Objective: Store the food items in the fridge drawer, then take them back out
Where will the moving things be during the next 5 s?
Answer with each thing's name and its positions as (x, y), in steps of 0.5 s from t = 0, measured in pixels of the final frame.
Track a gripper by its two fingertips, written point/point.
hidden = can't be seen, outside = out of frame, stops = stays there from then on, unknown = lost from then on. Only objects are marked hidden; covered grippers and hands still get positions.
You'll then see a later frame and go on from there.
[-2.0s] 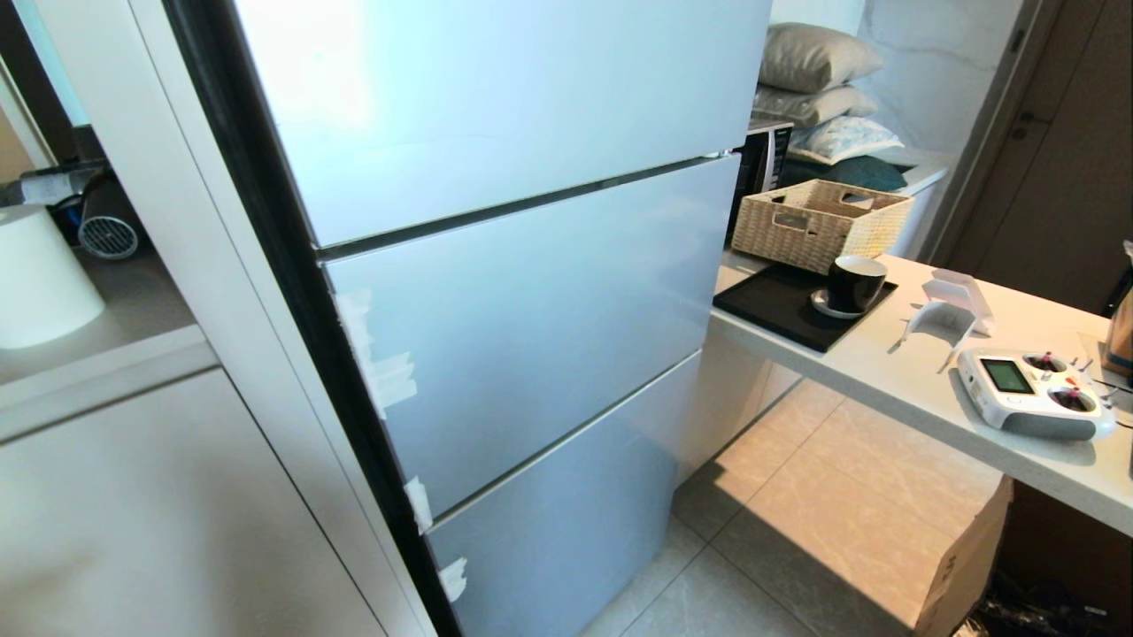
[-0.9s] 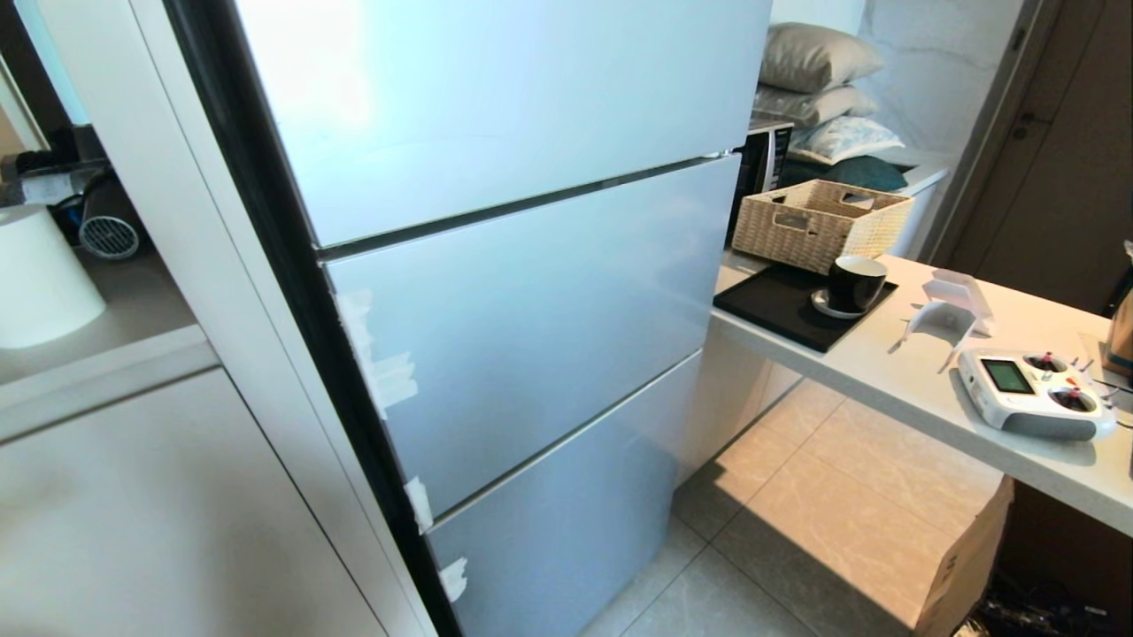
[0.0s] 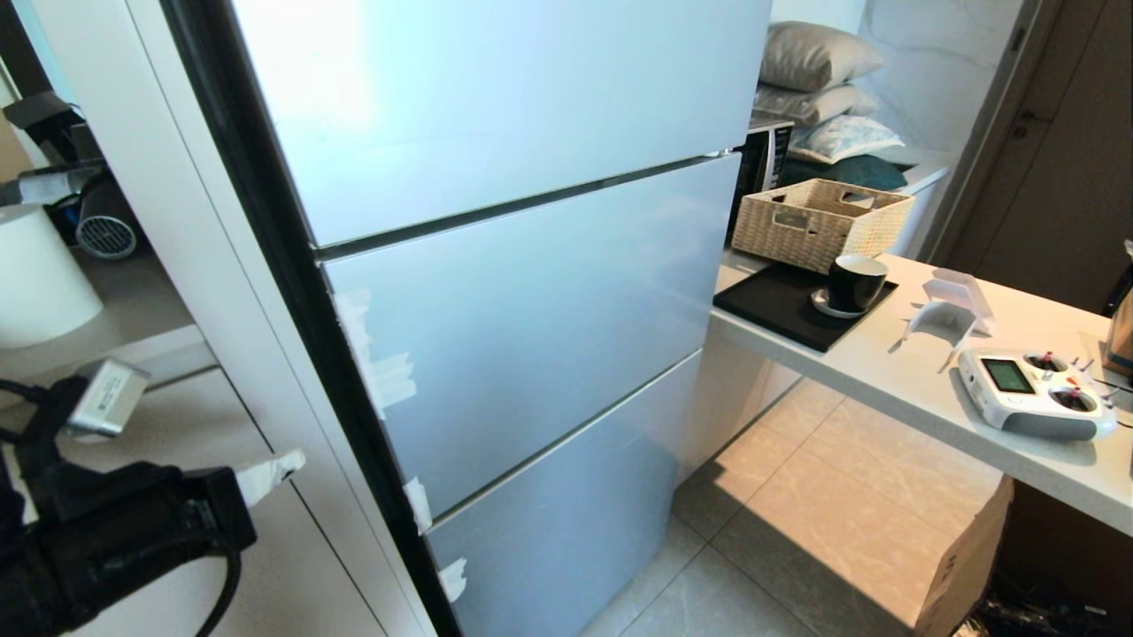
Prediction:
silver middle fridge door: (536, 320) (536, 320) (536, 320) (539, 323) (546, 332) (560, 345) (607, 374) (749, 405) (897, 383) (908, 344) (911, 332)
robot's left gripper: (278, 440)/(282, 440) (315, 381)/(318, 380) (357, 364)/(360, 364) (367, 365)/(369, 364) (385, 379)/(388, 379) (406, 413)/(409, 413) (466, 478)/(469, 479) (456, 500)/(459, 501) (281, 397)/(285, 398) (34, 573)/(39, 573) outside

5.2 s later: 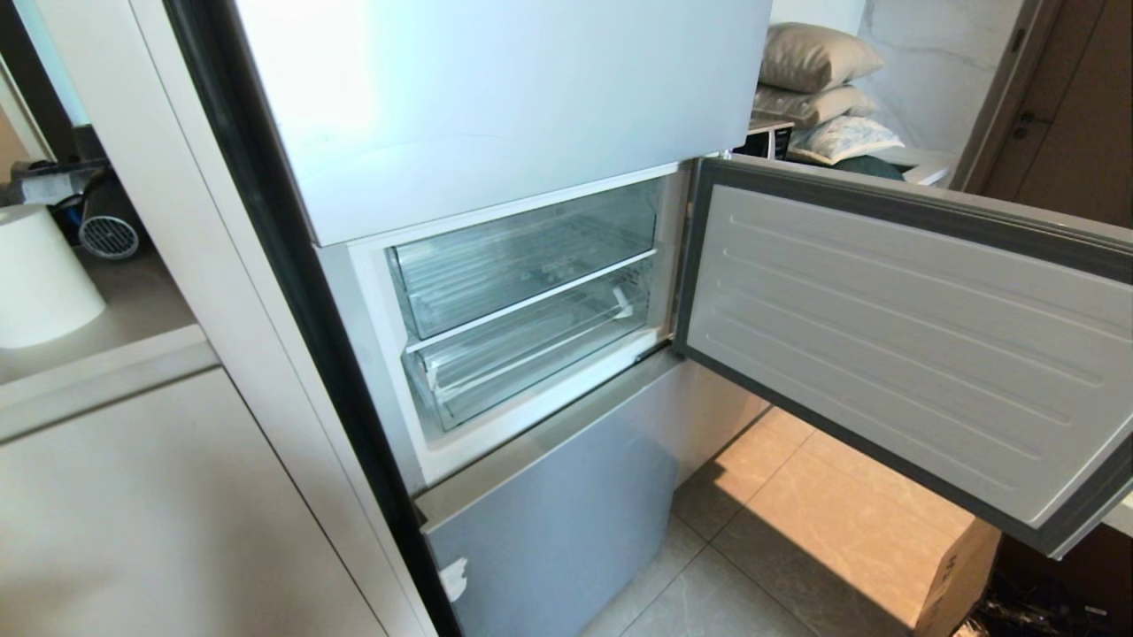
silver middle fridge door: (910, 333) (936, 344) (966, 357) (1062, 376) hidden hidden hidden hidden hidden hidden hidden
clear plastic fridge drawer: (533, 343) (566, 341) (604, 338) (744, 350) (890, 380) (963, 400) stops
robot's right gripper: outside outside outside outside outside outside outside (975, 469)/(1020, 470) (890, 432)/(962, 436) (840, 433)/(916, 432) (818, 413)/(896, 413)

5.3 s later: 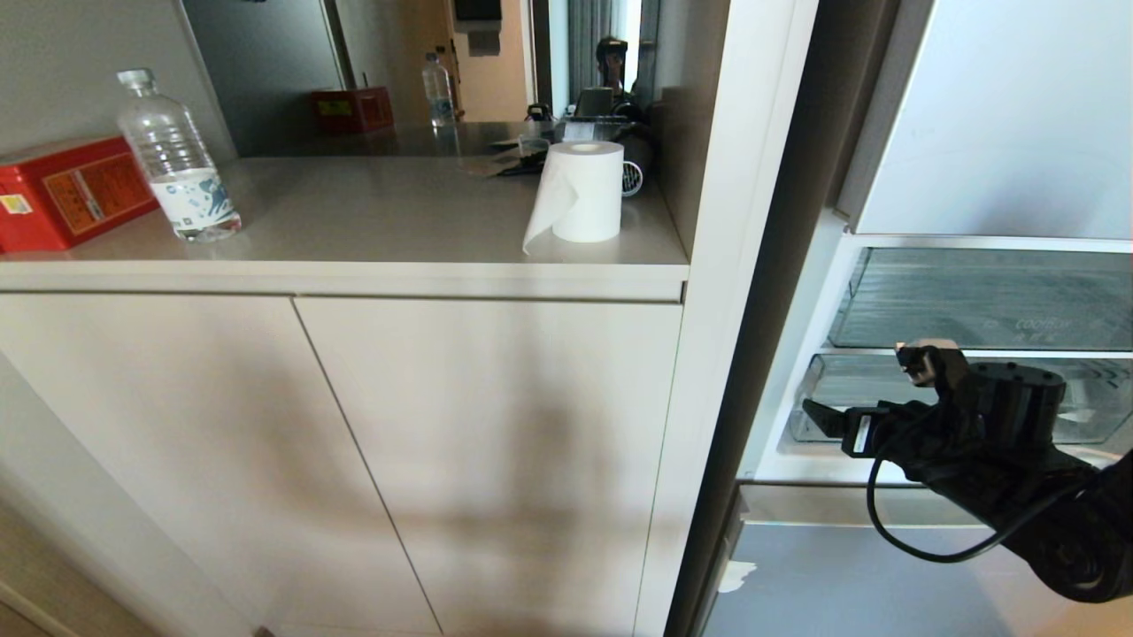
clear plastic fridge drawer: (965, 400) (965, 400) (965, 400) (968, 404) (976, 416) (984, 428) (990, 437) (993, 443) (996, 449) (1001, 457) (1006, 466)
robot's right gripper: (805, 401)/(880, 401) (797, 392)/(872, 393) (796, 387)/(856, 387) (786, 388)/(807, 387) (797, 401)/(799, 401) (824, 442)/(826, 441) (855, 486)/(883, 483) (902, 487)/(974, 480) (961, 433)/(1071, 437) (910, 383)/(1015, 393) (906, 432)/(1010, 436)

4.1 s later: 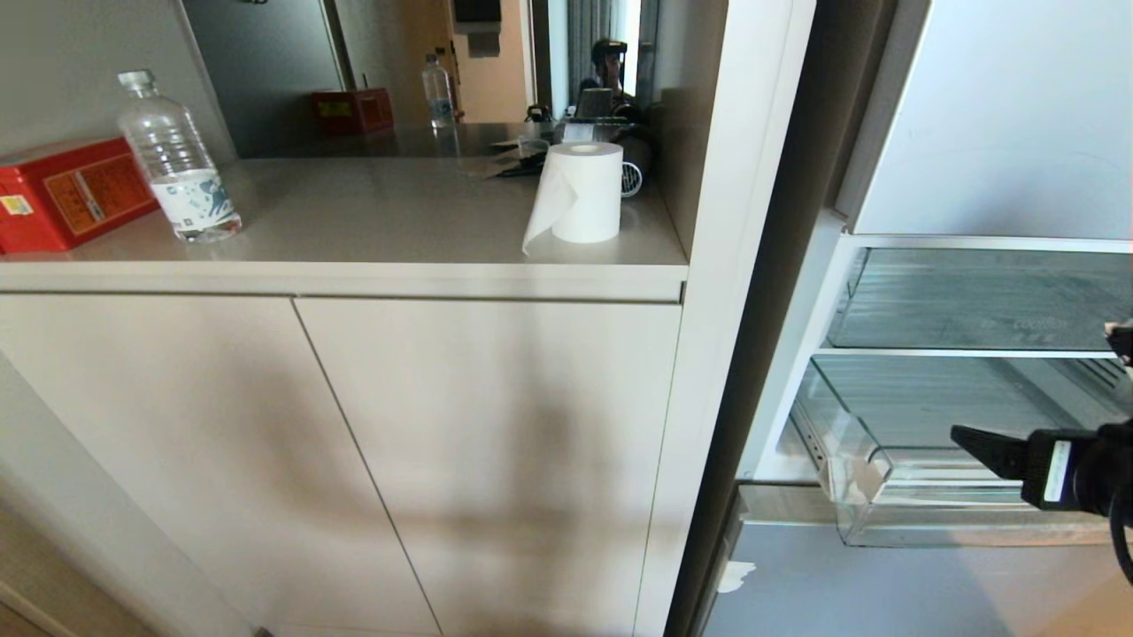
clear plastic fridge drawer: (997, 449) (1002, 458) (1007, 467) (1014, 478) (1022, 491) (1027, 497) (1027, 497) (1027, 497) (1027, 497) (991, 485) (823, 440)
robot's right gripper: (955, 426)/(1066, 431) (907, 385)/(1012, 394) (912, 440)/(1016, 444) (984, 504)/(1096, 506) (999, 491)/(1112, 495) (1092, 462)/outside outside outside outside stops

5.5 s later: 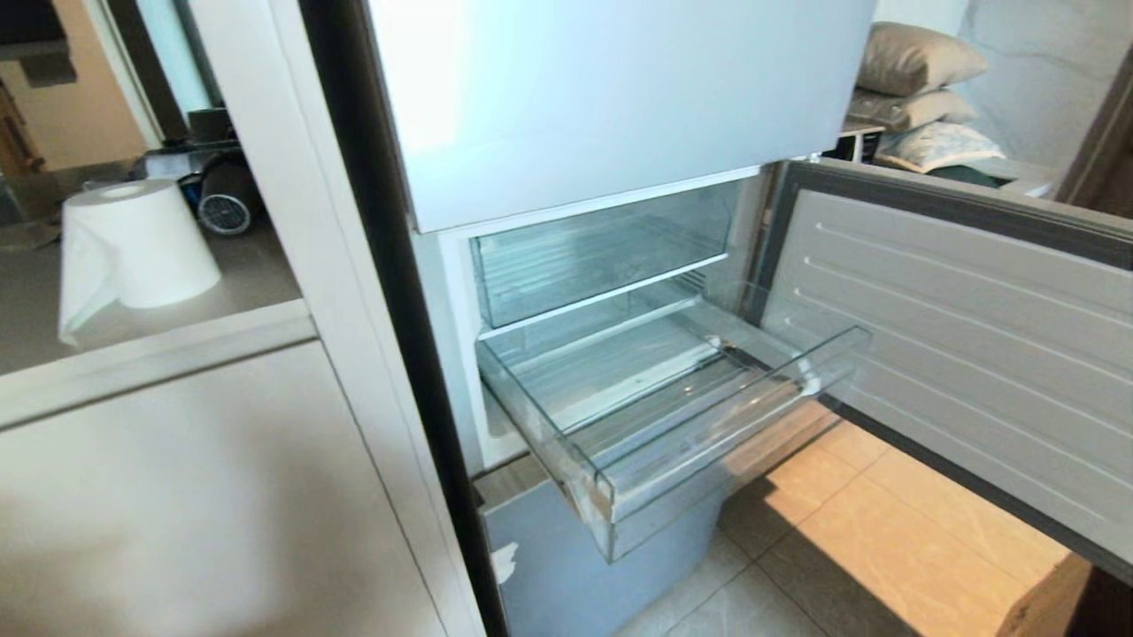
silver middle fridge door: (967, 343) (937, 334) (907, 324) (883, 317) stops
clear plastic fridge drawer: (659, 410) (624, 412) (590, 413) (563, 414) stops

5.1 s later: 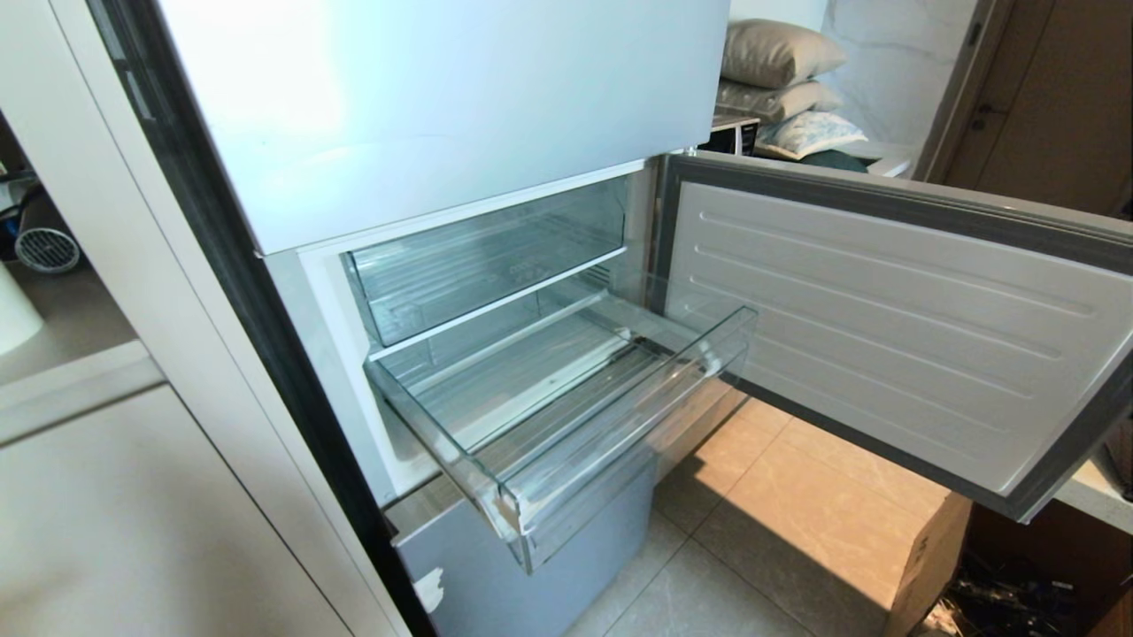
silver middle fridge door: (883, 317) (883, 317) (883, 317) (883, 317) (883, 317) (890, 318) (985, 346) (1067, 366) (1098, 368) stops
clear plastic fridge drawer: (563, 414) (563, 414) (563, 414) (563, 414) (563, 414) (570, 414) (693, 416) (831, 442) (889, 457) stops
red bell pepper: hidden hidden (1129, 490) hidden hidden hidden hidden hidden (1113, 593) (1045, 463) (876, 380)
robot's right gripper: outside outside outside outside/(779, 421) outside outside outside outside (1114, 625)/outside (1011, 444)/(1077, 426) (843, 379)/(895, 373)

